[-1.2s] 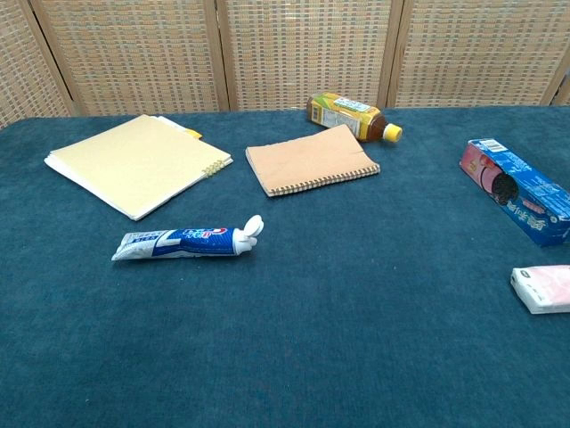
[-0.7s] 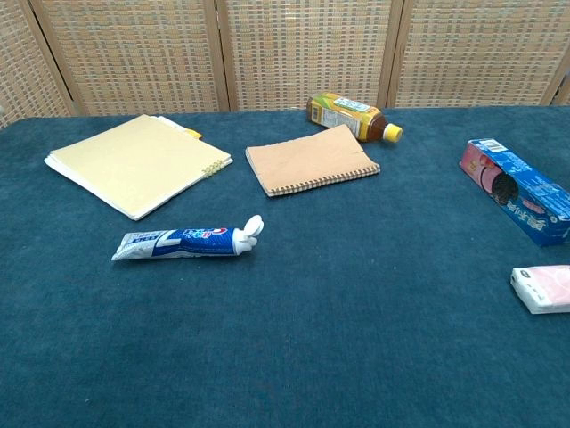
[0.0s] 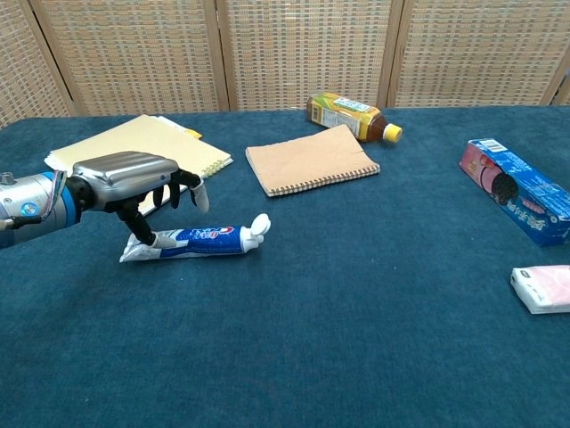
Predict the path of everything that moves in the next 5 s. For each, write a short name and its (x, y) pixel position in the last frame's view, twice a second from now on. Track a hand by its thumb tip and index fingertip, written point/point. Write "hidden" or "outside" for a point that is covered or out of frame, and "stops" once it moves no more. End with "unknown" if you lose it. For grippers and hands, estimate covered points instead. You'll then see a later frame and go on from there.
blue and white toothpaste tube: (197, 242) (197, 241) (194, 241) (202, 206) (243, 152) (304, 123) (332, 119) (347, 118) (354, 117) (357, 114) (358, 104)
left robot hand: (175, 243)/(206, 210) (168, 250)/(195, 220) (167, 254)/(188, 229) (182, 222)/(194, 196) (225, 173)/(231, 143) (286, 146)/(290, 116) (314, 142)/(317, 111) (329, 142)/(330, 111) (334, 140)/(337, 110) (335, 132)/(337, 104) (334, 116)/(336, 91)
right robot hand: outside outside outside outside outside outside outside outside outside (363, 0)/(335, 8) (374, 0)/(346, 12)

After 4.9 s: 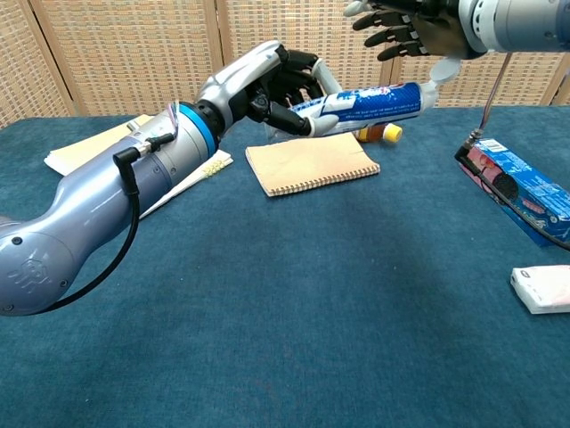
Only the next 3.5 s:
blue and white toothpaste tube: (360, 107) (349, 92) (351, 74) (350, 82) (350, 83) (346, 79) (321, 100) (267, 184)
left robot hand: (337, 119)/(339, 94) (325, 102)/(324, 78) (328, 89)/(326, 66) (334, 97)/(330, 72) (337, 96)/(330, 73) (333, 92)/(325, 70) (309, 111)/(304, 88) (242, 183)/(263, 123)
right robot hand: (371, 0)/(344, 13) (383, 0)/(355, 5) (383, 0)/(356, 9) outside outside outside outside (514, 48)/(510, 3)

